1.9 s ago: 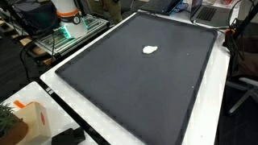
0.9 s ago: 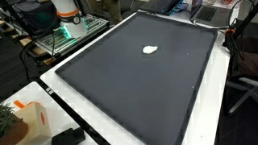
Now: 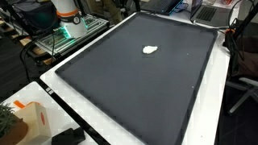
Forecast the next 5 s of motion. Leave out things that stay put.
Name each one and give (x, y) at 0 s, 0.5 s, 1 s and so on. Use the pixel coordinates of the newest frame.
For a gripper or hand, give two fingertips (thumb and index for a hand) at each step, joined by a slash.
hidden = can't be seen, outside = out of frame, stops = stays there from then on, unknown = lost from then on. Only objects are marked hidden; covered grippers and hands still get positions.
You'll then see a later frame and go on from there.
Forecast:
gripper: (127, 17)/(138, 12) (138, 31)/(144, 23) (136, 42)/(141, 33) (142, 39)/(145, 30) (141, 42)/(143, 33) (141, 45)/(142, 36) (143, 44)/(144, 35) (147, 38)/(149, 30) (148, 35)/(151, 27) (151, 35)/(155, 27) (151, 34)/(155, 25)

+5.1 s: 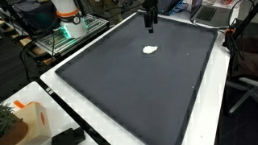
gripper: (152, 33)/(156, 24) (152, 32)/(157, 23) (154, 28)/(161, 19) (152, 31)/(162, 22) (153, 31)/(163, 23) (154, 31)/(165, 25) (157, 35)/(169, 29) (159, 36)/(170, 30) (158, 41)/(169, 35) (158, 47)/(169, 41) (158, 47)/(169, 41)

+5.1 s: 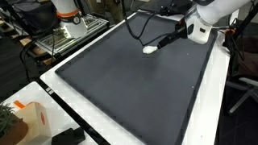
gripper: (158, 48)/(169, 42) (155, 52)/(166, 46) (153, 52)/(164, 46) (151, 51)/(162, 45) (149, 50)/(160, 45) (147, 49)/(159, 45) (151, 46)/(162, 41) (164, 37)/(174, 30) (162, 35)/(170, 28) (162, 37)/(170, 29) (164, 43)/(173, 35)

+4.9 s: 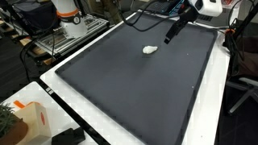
gripper: (166, 43)/(174, 35) (155, 42)/(161, 36) (148, 40)/(154, 35) (146, 42)/(149, 33) (143, 43)/(140, 34) (147, 42)/(145, 33) (157, 38)/(149, 29) (153, 44)/(140, 37) (147, 48)/(133, 42) (149, 48)/(138, 40) (140, 31)/(133, 21)

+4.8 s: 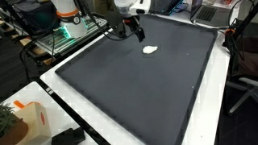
human hand: outside outside outside outside outside (138, 13)/(139, 16) (142, 15)/(142, 21) (144, 14)/(144, 20) outside outside outside
gripper: (141, 41)/(133, 32) (140, 14)/(135, 5) (143, 10)/(142, 2) (145, 10)/(147, 3) (138, 11)/(142, 1) (139, 10)/outside (139, 9)/outside (141, 7)/outside stops

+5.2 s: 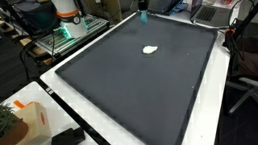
teal spatula: (144, 16) (144, 17) (138, 18) (132, 20) (152, 20) (148, 31) (144, 42) (145, 41) (144, 43) (144, 44) (144, 41)
gripper: (144, 5)/(145, 1) (144, 0)/outside (136, 5)/(137, 2) (134, 4)/(134, 0) (154, 3)/outside (149, 18)/(151, 13) (147, 32)/(148, 27) (148, 31)/(149, 26) (149, 33)/(149, 28) (149, 35)/(149, 30) (148, 31)/(148, 26)

